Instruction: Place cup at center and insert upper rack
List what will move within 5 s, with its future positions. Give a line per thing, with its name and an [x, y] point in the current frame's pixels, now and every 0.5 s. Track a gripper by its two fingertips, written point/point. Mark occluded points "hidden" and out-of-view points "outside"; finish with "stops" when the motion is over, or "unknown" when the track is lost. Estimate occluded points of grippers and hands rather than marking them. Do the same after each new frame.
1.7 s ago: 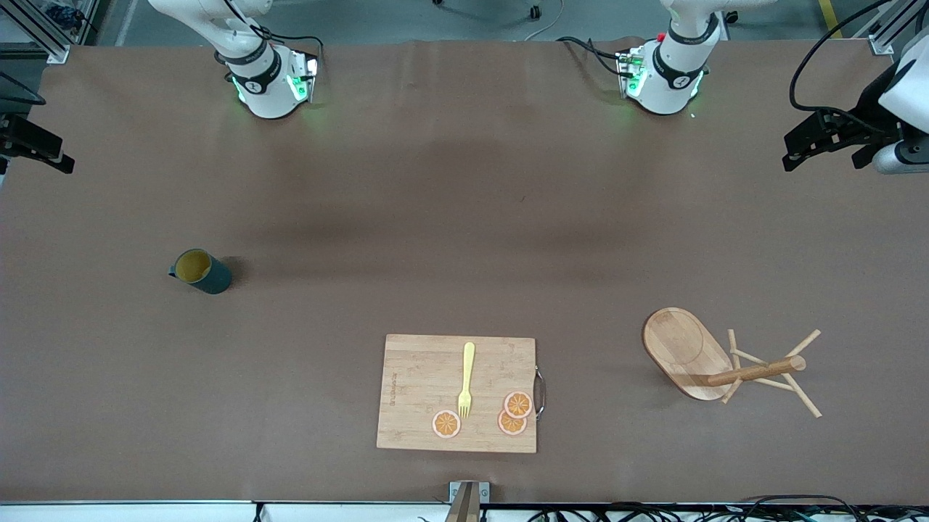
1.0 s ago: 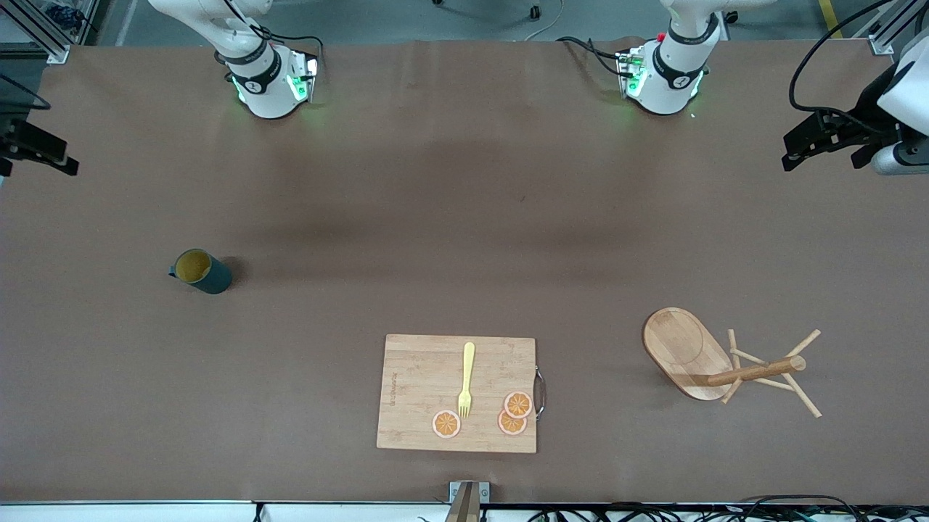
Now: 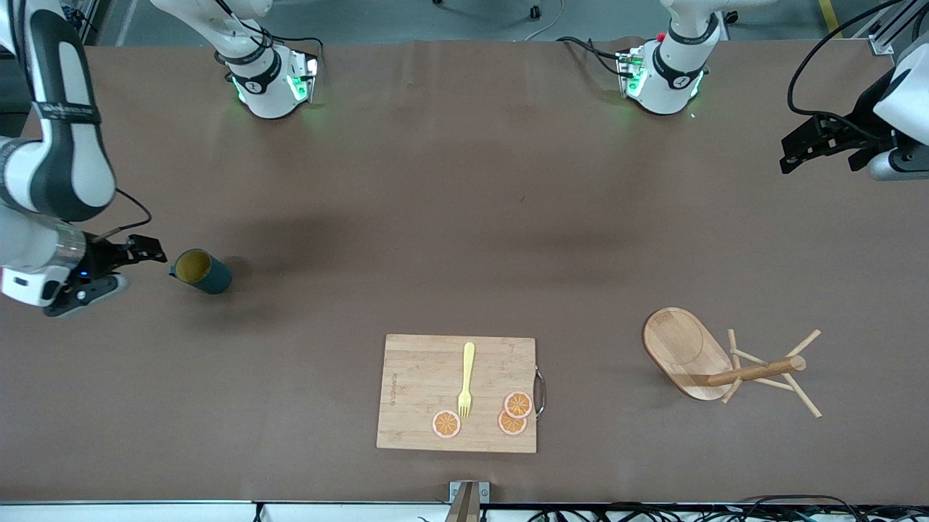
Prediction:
dark teal cup: [202, 271] [206, 270] [209, 268] [213, 267] [293, 242] [376, 225] [458, 209] [476, 209] [483, 211] stops
robot's left gripper: [784, 169]/[847, 166] [786, 172]/[848, 169] [783, 174]/[845, 171] [781, 174]/[843, 171] [780, 174]/[842, 171] [787, 175]/[849, 171] [791, 177]/[853, 172] [793, 184]/[854, 179] [745, 190]/[801, 178] [659, 178]/[708, 152] [552, 160]/[592, 132]
robot's right gripper: [120, 277]/[160, 258] [160, 287]/[195, 263] [176, 290]/[200, 273] [195, 274]/[197, 273] [263, 250]/[265, 249] [386, 205]/[388, 205] [448, 199]/[450, 199] [472, 207]/[473, 208] [466, 209]/[481, 215] [445, 195]/[482, 208] [328, 217]/[374, 222]

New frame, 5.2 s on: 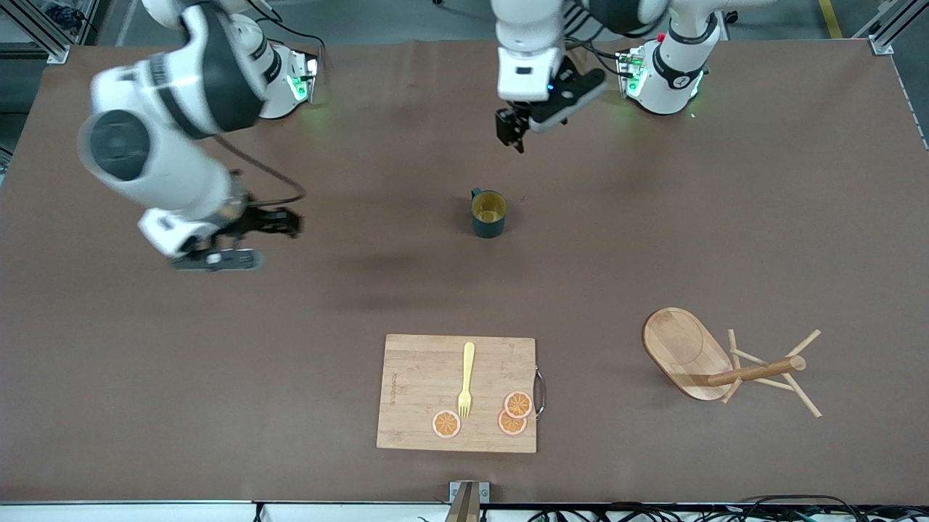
dark teal cup: [489, 213] [489, 213] [489, 213] [489, 213] [489, 213] [489, 213] [489, 215] [487, 221] [492, 233] [525, 248] [586, 283]
robot's left gripper: [521, 150]/[561, 124] [478, 154]/[512, 132] [468, 178]/[498, 161] [467, 191]/[496, 177] [468, 196]/[496, 183] [472, 204]/[497, 194] [476, 206]/[491, 200] [479, 208]/[487, 205] [473, 222]/[480, 217] [494, 231]/[500, 224] [568, 271]/[574, 262]
robot's right gripper: [244, 234]/[293, 233] [67, 244]/[123, 238] [10, 234]/[74, 231] [15, 239]/[78, 236] [13, 224]/[77, 220] outside/[62, 188] outside/[50, 169] outside/[40, 149] [11, 145]/[75, 141] [21, 147]/[85, 142] [24, 146]/[88, 140]

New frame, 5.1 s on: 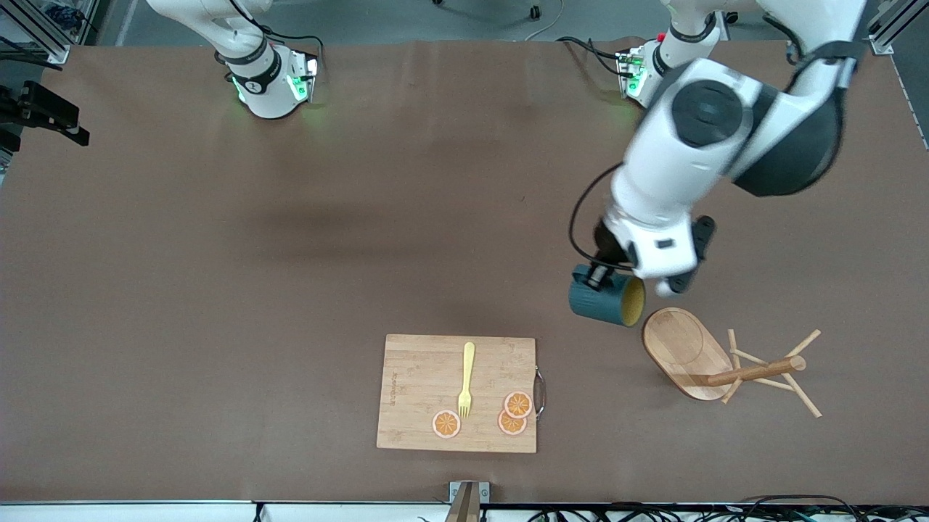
dark teal cup: [607, 297] [641, 322] [674, 338] [696, 347] [704, 346] [715, 339] [722, 341] [727, 346] [732, 350] [733, 354] [732, 358]
robot's left gripper: [588, 282]/[593, 273] [635, 313]/[638, 303] [677, 333]/[677, 322] [701, 342]/[700, 330] [713, 341]/[711, 329] [726, 335]/[725, 324] [739, 336]/[738, 325] [746, 340]/[744, 330] [748, 342]/[746, 332] [769, 361]/[759, 323] [777, 333]/[772, 290]

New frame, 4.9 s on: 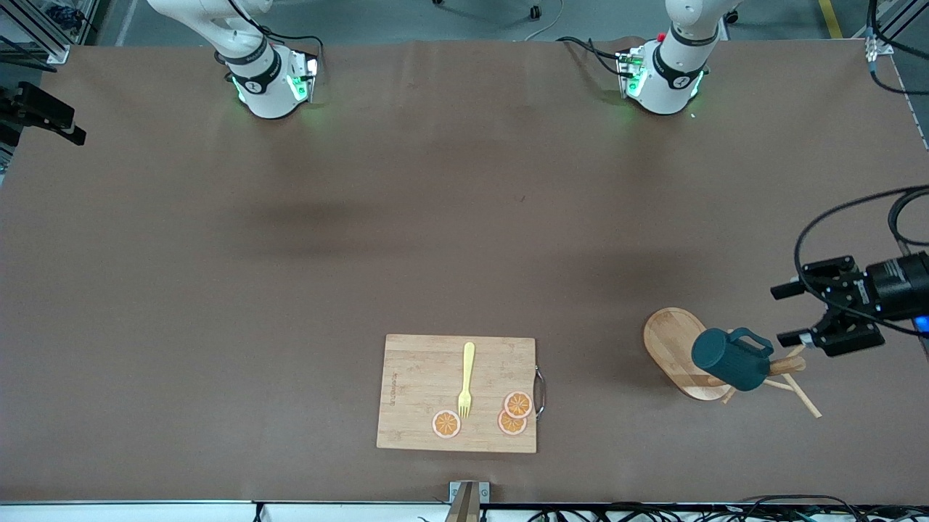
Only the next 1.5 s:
robot's left gripper: [782, 342]/[774, 298] [729, 264]/[762, 232] [752, 223]/[806, 211] [778, 165]/[840, 157]

